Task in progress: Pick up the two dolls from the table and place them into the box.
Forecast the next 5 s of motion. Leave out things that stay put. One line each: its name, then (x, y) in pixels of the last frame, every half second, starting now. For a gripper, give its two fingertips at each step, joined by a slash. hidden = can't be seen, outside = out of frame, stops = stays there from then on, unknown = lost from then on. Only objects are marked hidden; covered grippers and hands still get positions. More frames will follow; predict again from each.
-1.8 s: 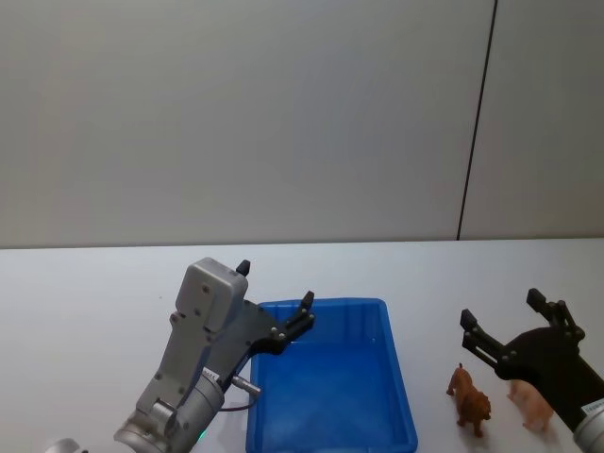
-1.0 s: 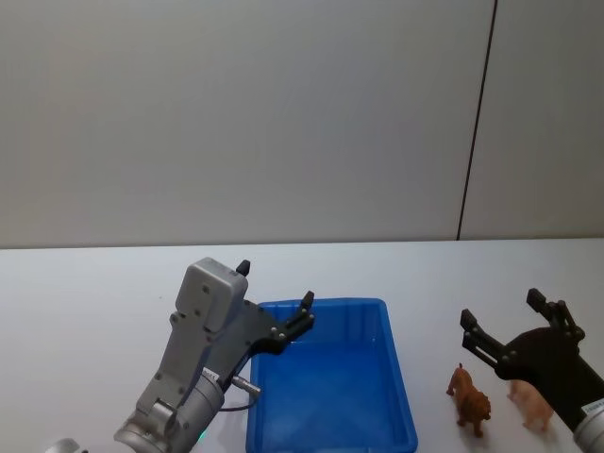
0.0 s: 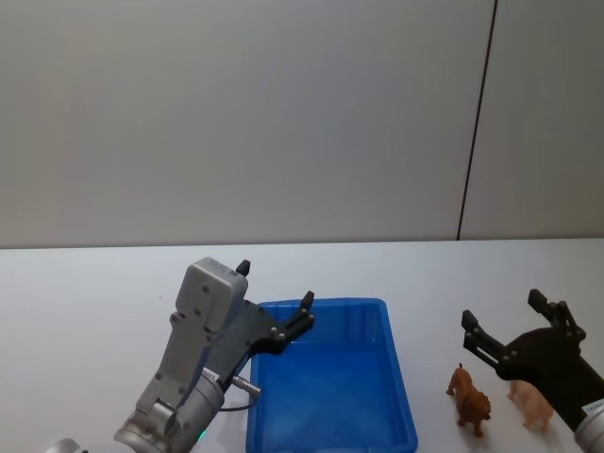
pink toy pig: (531, 394) (531, 394) (531, 394) (531, 394) (531, 394) (523, 368) (514, 342) (481, 320) (405, 343) (347, 397) (336, 403)
robot's right gripper: (466, 317)/(529, 296) (484, 327)/(547, 308) (508, 348)/(570, 334) (514, 370)/(574, 359) (511, 393)/(560, 385) (517, 400)/(539, 397) (513, 362)/(535, 357) (470, 331)/(491, 324) (390, 335)/(410, 325) (340, 352)/(375, 333) (360, 347)/(411, 321)

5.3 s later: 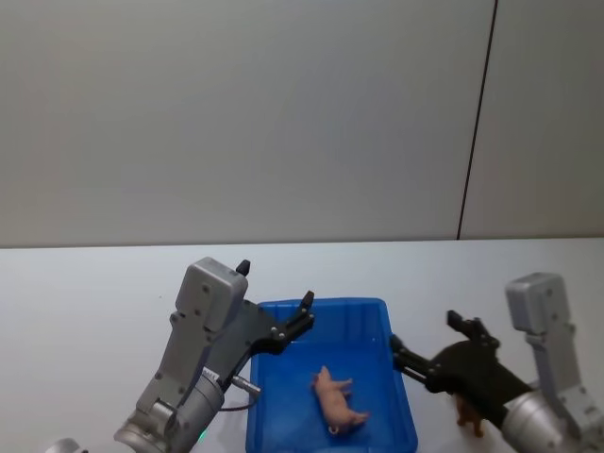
pink toy pig: (336, 403) (336, 403) (336, 403) (336, 403) (335, 402) (331, 401) (328, 399) (312, 395) (296, 392) stops
brown toy lion: (469, 399) (469, 399) (469, 399) (469, 398) (453, 396) (416, 393) (378, 389) (357, 404) (343, 420) stops
robot's left gripper: (245, 265)/(305, 296) (245, 265)/(305, 296) (245, 265)/(305, 296) (245, 265)/(305, 296) (245, 265)/(305, 296) (245, 265)/(305, 296) (245, 265)/(305, 296) (245, 265)/(305, 296) (245, 265)/(305, 296) (245, 266)/(305, 296) (227, 288)/(286, 315)
robot's right gripper: (394, 342)/(448, 318) (434, 360)/(491, 338) (444, 394)/(499, 371) (454, 409)/(488, 393) (457, 391)/(480, 380) (426, 353)/(449, 340) (365, 337)/(390, 320) (344, 342)/(393, 311) (389, 334)/(445, 309) (438, 332)/(498, 313) (453, 332)/(515, 314)

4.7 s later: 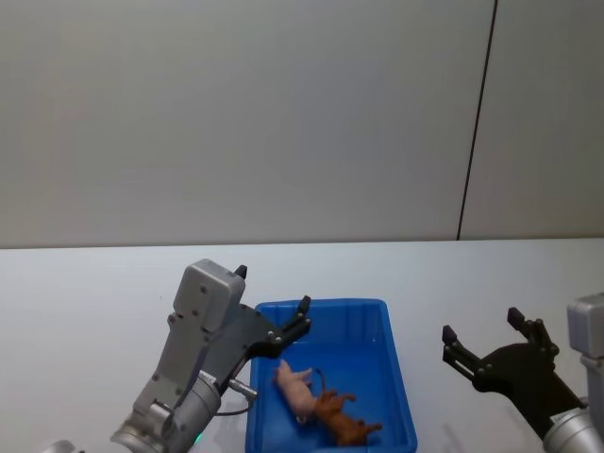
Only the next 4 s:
round blue toy: hidden (176, 427) (176, 427) (176, 427) (176, 427) (190, 387) (216, 349) (260, 362) (284, 414)
robot's left gripper: (242, 271)/(302, 300) (211, 303)/(270, 328) (168, 352)/(227, 370) (151, 390)/(204, 405) (163, 402)/(188, 409) (175, 373)/(189, 377) (212, 327)/(220, 331) (271, 298)/(287, 308) (323, 279)/(362, 309)
robot's right gripper: (446, 332)/(508, 314) (456, 332)/(517, 315) stops

